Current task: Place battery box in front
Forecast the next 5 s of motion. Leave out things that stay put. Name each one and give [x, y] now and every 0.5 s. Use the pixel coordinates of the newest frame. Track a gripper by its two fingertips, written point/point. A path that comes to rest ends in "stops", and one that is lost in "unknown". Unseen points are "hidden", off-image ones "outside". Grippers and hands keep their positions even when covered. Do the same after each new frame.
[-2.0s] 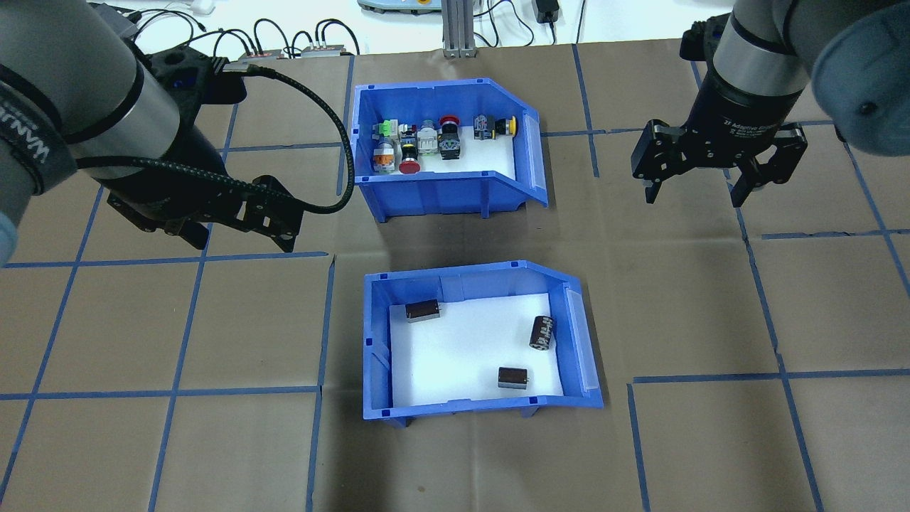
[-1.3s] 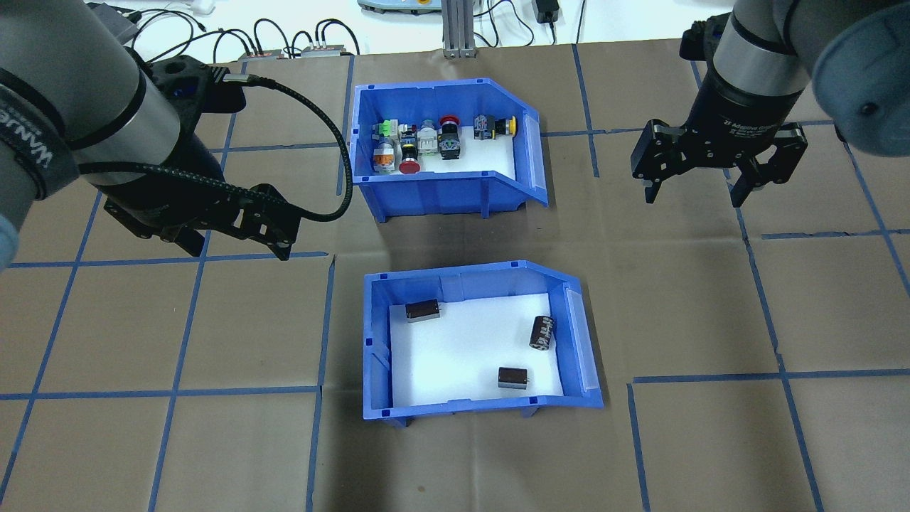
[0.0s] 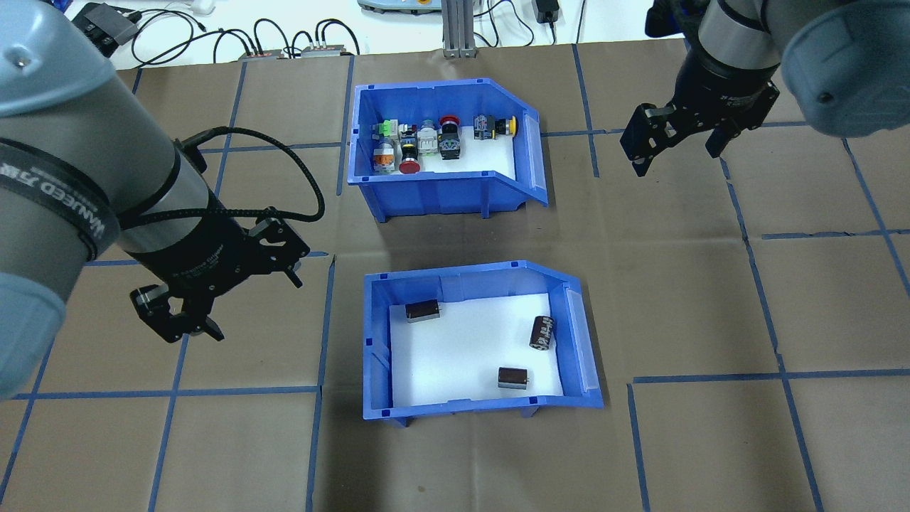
blue bin with black batteries: [479, 340] [479, 340] [479, 340] [479, 340] [479, 340] [479, 340] [479, 340] [479, 340] [479, 338] [434, 289] [375, 240]
blue bin with colored push buttons: [446, 148] [446, 148] [446, 148] [446, 148] [446, 148] [446, 148] [446, 148] [446, 129] [488, 90] [576, 68] [688, 68]
robot's left gripper: [221, 326]/[294, 282] [290, 374]/[331, 308] [371, 429]/[387, 357] [401, 446]/[407, 374] [428, 444]/[433, 375] [441, 449]/[441, 382] [461, 432]/[460, 397] [465, 416]/[465, 416] [458, 402]/[458, 402] [408, 348]/[408, 348] [356, 302]/[356, 302]
robot's right gripper: [640, 169]/[709, 153] [587, 149]/[634, 117] [507, 159]/[531, 115] [456, 176]/[463, 131] [420, 189]/[423, 143] [416, 202]/[418, 171] [429, 189]/[429, 185] [430, 163]/[430, 160] [477, 125]/[477, 121] [575, 101]/[575, 97] [677, 103]/[677, 99]

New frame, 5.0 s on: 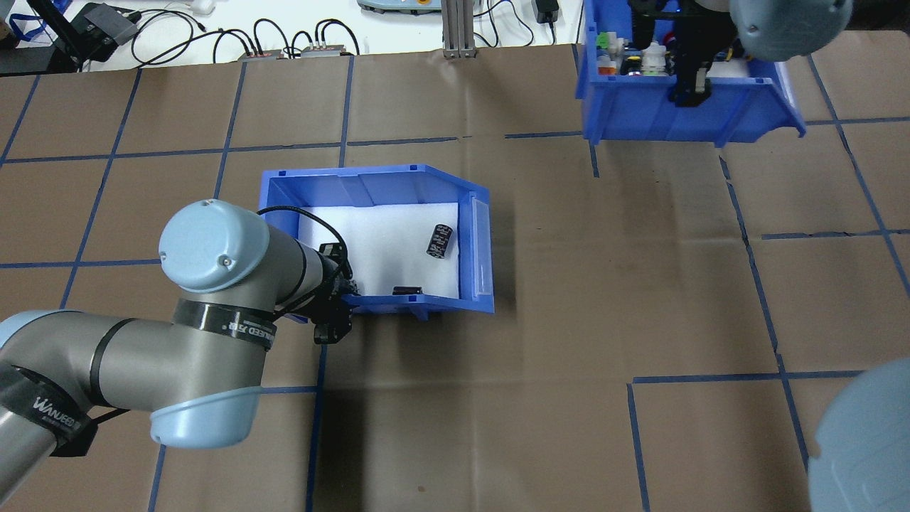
blue bin with black batteries: [375, 240] [368, 186] [405, 158] [452, 145] [469, 146] [474, 147] [470, 154] stops
blue bin with colored push buttons: [688, 68] [751, 101] [773, 139] [774, 161] [766, 194] [761, 218] [749, 258] [738, 275] [705, 293] [665, 306] [623, 315]
robot's left gripper: [356, 302]/[356, 302] [344, 242]/[344, 242] [384, 209]/[384, 209] [436, 193]/[436, 193] [455, 191]/[455, 191] [457, 199]/[457, 183] [451, 217]/[449, 171] [431, 213]/[435, 166] [354, 189]/[389, 142] [271, 146]/[339, 124] [257, 134]/[329, 137]
robot's right gripper: [677, 103]/[677, 99] [744, 141]/[743, 137] [777, 180]/[775, 175] [783, 200]/[782, 195] [775, 232]/[774, 227] [767, 276]/[765, 271] [763, 313]/[761, 307] [750, 334]/[748, 328] [707, 352]/[706, 346] [652, 372]/[651, 366] [606, 385]/[606, 379]

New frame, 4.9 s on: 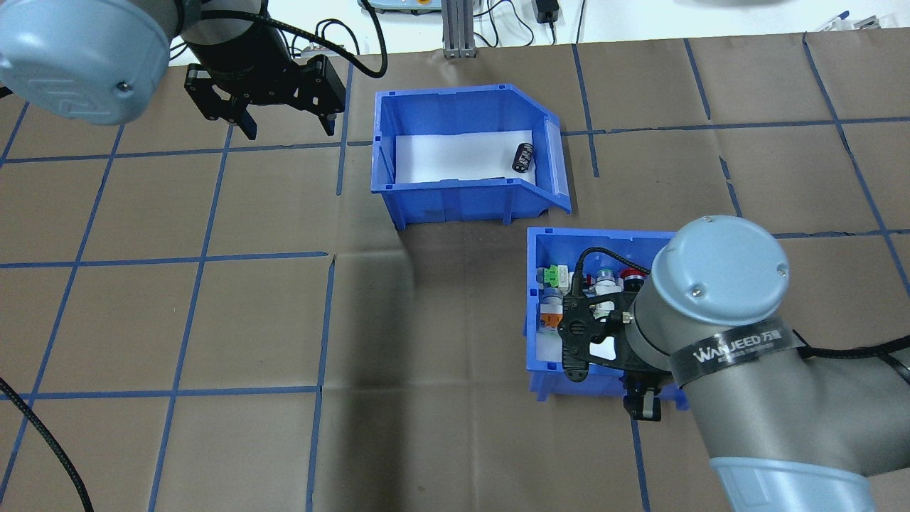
blue bin with colored push buttons: [644, 313] [570, 322] [539, 336] [532, 343] [524, 347] stops
robot's left gripper: [258, 134]/[330, 134] [255, 133]/[327, 136] [258, 139]/[331, 143] [255, 161]/[328, 165] [253, 173]/[326, 177] stops
robot's right gripper: [620, 382]/[620, 376] [555, 391]/[555, 385] [524, 404]/[523, 398] [513, 412]/[513, 404] [508, 446]/[503, 378] [507, 423]/[504, 354] [526, 354]/[533, 286] [595, 267]/[623, 206] [645, 196]/[710, 163] [642, 153]/[717, 145] [632, 157]/[707, 158]

